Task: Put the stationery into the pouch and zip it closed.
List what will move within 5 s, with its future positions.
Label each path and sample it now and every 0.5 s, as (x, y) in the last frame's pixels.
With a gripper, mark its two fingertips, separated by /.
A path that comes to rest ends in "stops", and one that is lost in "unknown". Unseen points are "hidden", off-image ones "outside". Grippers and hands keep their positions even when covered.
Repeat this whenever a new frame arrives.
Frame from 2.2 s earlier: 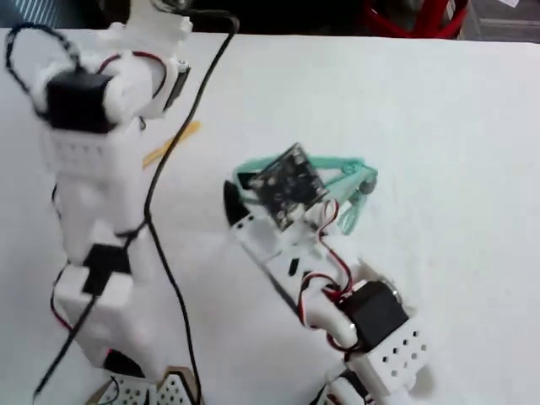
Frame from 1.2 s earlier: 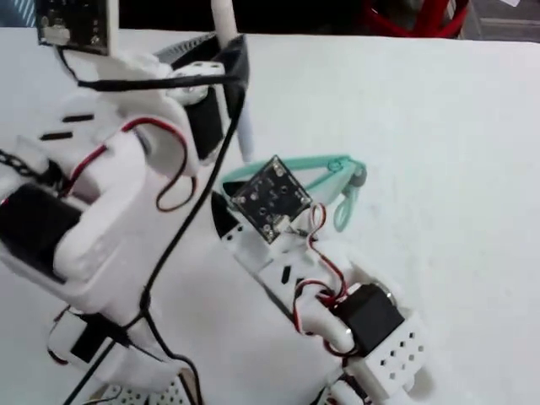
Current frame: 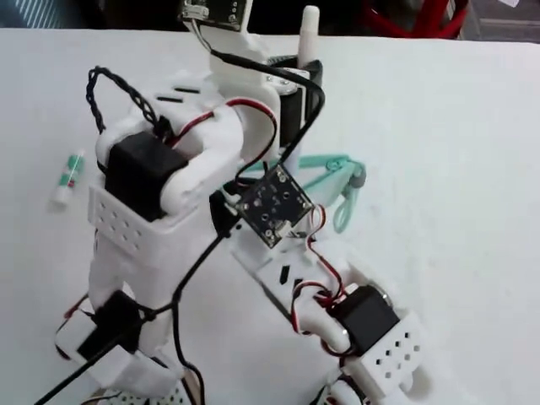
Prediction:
white and lavender pen: (301, 91) (323, 106) (336, 114) hidden hidden hidden hidden hidden hidden hidden hidden
clear pouch with teal zipper: (292, 201) (293, 201) (294, 200) (301, 203) (308, 207) (306, 204) (305, 198) stops
left gripper: (299, 57)/(320, 61) (322, 81)/(340, 85) (336, 90)/(352, 95) (349, 109)/(363, 115) (357, 126)/(370, 133) (349, 116)/(363, 123) (329, 102)/(349, 113) (298, 93)/(333, 121) (178, 81)/(224, 109) (128, 106)/(167, 133) (147, 131)/(173, 157)
right gripper: (212, 192)/(224, 184) (215, 195)/(227, 186) (216, 196)/(228, 188) (239, 199)/(251, 191) (261, 202)/(274, 195) (252, 196)/(264, 189) (239, 180)/(251, 172) (237, 169)/(249, 162) (237, 166)/(250, 159) (235, 168)/(247, 161) (234, 171)/(245, 164)

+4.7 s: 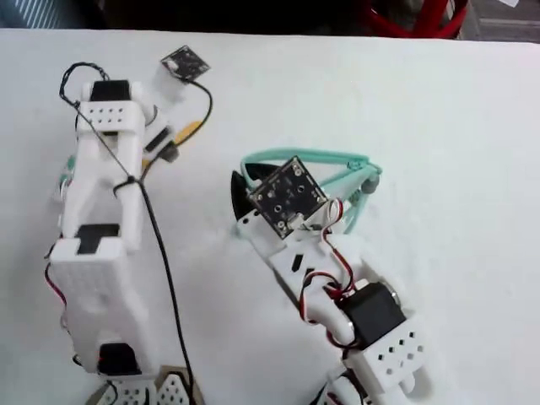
yellow pen: (160, 152) (162, 152) (163, 153) (175, 138) (202, 107) (259, 57) (304, 61) (307, 79) (298, 77) (319, 85) (370, 100)
left gripper: (143, 127)/(175, 157) (149, 135)/(171, 156) (155, 143)/(168, 156) (168, 133)/(176, 142) (190, 107)/(201, 115) (242, 71)/(258, 77) (296, 65)/(313, 73) (298, 89)/(315, 99) (287, 89)/(304, 101) (304, 99)/(321, 112) (351, 113)/(367, 126)
right gripper: (234, 170)/(246, 164) (233, 171)/(245, 164) (233, 172)/(245, 165) (233, 171)/(244, 164) (232, 170)/(244, 163) (232, 171)/(244, 164) (235, 176)/(247, 169) (240, 180)/(252, 172) stops

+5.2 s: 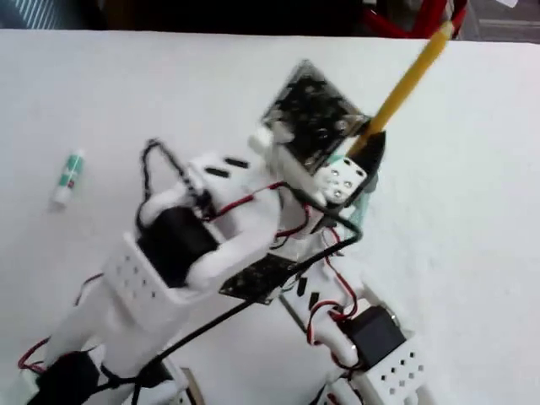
yellow pen: (390, 106) (297, 76) (204, 46) (192, 64) (219, 78) (191, 75) (163, 73) (212, 84) (262, 96) (272, 103) (272, 110)
clear pouch with teal zipper: (301, 195) (305, 195) (308, 195) (309, 195) (312, 192) (313, 192) stops
left gripper: (370, 119)/(386, 132) (282, 86)/(300, 96) (195, 53)/(214, 61) (186, 82)/(206, 85) (214, 99)/(233, 102) (191, 97)/(212, 99) (168, 95)/(191, 96) (212, 101)/(233, 105) (257, 108)/(276, 114) (266, 113)/(285, 120) (267, 119)/(285, 125)
right gripper: (240, 180)/(252, 171) (244, 175)/(258, 167) (249, 171)/(263, 163) (253, 166)/(266, 160) (262, 158)/(275, 153) (266, 162)/(280, 157) (270, 165)/(284, 160) (267, 162)/(281, 157) (264, 158)/(278, 153) stops

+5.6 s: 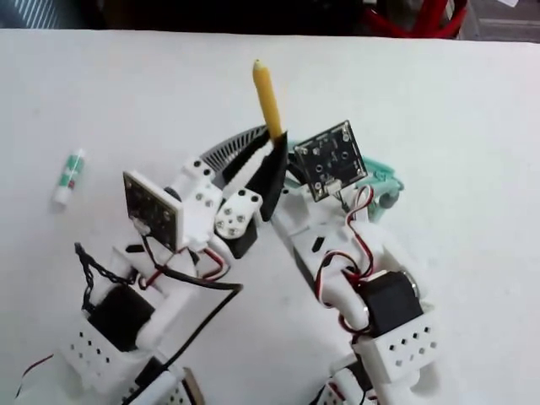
white and lavender pen: hidden hidden hidden hidden hidden hidden (297, 190) (289, 186) stops
yellow pen: (272, 118) (280, 111) (282, 127) (285, 139) (291, 132) (279, 124) (262, 118) (253, 116) (253, 116) (256, 111) (278, 145)
clear pouch with teal zipper: (314, 188) (313, 188) (317, 187) (324, 184) (328, 176) (323, 174) (312, 170) (304, 166) (304, 166) (303, 162) (300, 160)
left gripper: (268, 126)/(286, 131) (273, 127)/(290, 135) (278, 133)/(296, 139) (284, 142)/(303, 144) (293, 135)/(313, 136) (279, 129)/(297, 132) (261, 124)/(277, 128) (251, 121)/(268, 124) (251, 121)/(268, 124) (254, 115)/(270, 118) (254, 118)/(292, 127)
right gripper: (266, 156)/(280, 151) (262, 159)/(276, 154) (274, 156)/(296, 149) (289, 155)/(322, 149) (301, 155)/(351, 142) (302, 162)/(359, 142) (316, 168)/(382, 136) (345, 166)/(410, 127) (366, 159)/(401, 127) (353, 136)/(371, 122) (346, 125)/(357, 120)

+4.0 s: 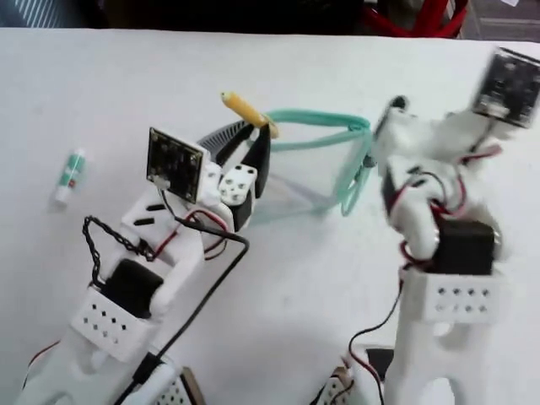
yellow pen: (253, 116) (256, 110) (279, 147) (292, 181) stops
green and white glue stick: (69, 178) (69, 178) (69, 178) hidden (69, 178) (69, 178) hidden hidden hidden hidden (258, 61)
left gripper: (251, 121)/(268, 124) (254, 114)/(270, 118) (246, 118)/(284, 127) (123, 113)/(162, 118) (56, 141)/(93, 148) (56, 155)/(90, 163) (58, 170)/(92, 180) (64, 174)/(81, 179) (65, 126)/(82, 131) (157, 75)/(185, 80) (246, 61)/(280, 68)
right gripper: (368, 159)/(400, 127) (351, 135)/(369, 122) (346, 125)/(357, 120) stops

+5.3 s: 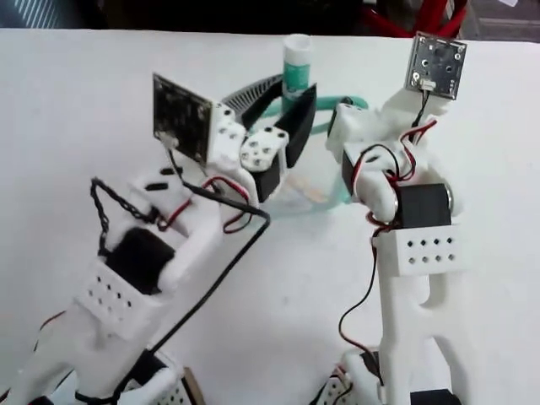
yellow pen: (292, 181) (292, 181) (292, 181) (292, 183) (292, 186) (293, 186) (294, 186) (299, 186) stops
green and white glue stick: (295, 78) (291, 78) (293, 85) (304, 132) (307, 185) (308, 185) (309, 185) (314, 185) stops
clear pouch with teal zipper: (299, 159) (297, 160) (296, 160) (296, 160) (296, 160) (297, 160) (298, 159) (304, 167) (305, 169) (306, 172) (307, 174)
left gripper: (283, 75)/(316, 84) (280, 72)/(309, 81) (283, 78)/(311, 87) (269, 88)/(302, 99) (225, 106)/(266, 129) (223, 131)/(264, 169) (253, 125)/(286, 158) (278, 149)/(315, 177) (277, 153)/(315, 177) (275, 157)/(315, 177) (274, 160)/(316, 177)

